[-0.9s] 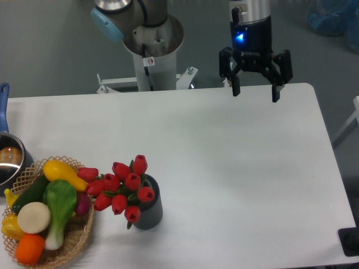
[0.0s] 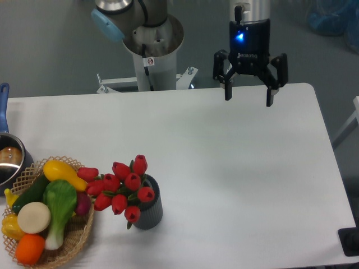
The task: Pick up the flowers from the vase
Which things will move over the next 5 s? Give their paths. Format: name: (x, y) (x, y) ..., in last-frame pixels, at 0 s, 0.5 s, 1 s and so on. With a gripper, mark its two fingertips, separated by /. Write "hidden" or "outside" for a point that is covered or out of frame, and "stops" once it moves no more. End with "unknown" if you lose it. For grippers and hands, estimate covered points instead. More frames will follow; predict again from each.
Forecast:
gripper: (268, 105)/(230, 99) (262, 108)/(221, 103) (256, 122)/(213, 115) (232, 144)/(191, 133) (208, 153)/(171, 136) (182, 160)/(151, 138) (175, 167)/(145, 143) (172, 176)/(146, 151) (167, 183)/(142, 157) (157, 192)/(133, 165) (154, 196)/(131, 169)

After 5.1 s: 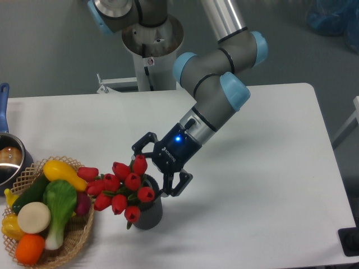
red tulip bouquet: (121, 189) (121, 189) (117, 187) (113, 184) (116, 184) (122, 178) (128, 170) (130, 165) (135, 157) (145, 149) (174, 143)
dark gray ribbed vase: (146, 202) (146, 202) (143, 205) (139, 206) (139, 207) (140, 206) (144, 205) (141, 204) stops
gripper: (153, 198)/(131, 170) (144, 202)/(123, 174) (136, 201)/(117, 175) (129, 198)/(119, 183) (130, 196)/(122, 186) (135, 192)/(126, 182) (142, 182)/(132, 171) (140, 180)/(129, 169) (145, 174)/(133, 163) (148, 164)/(136, 153) (150, 154)/(138, 145)

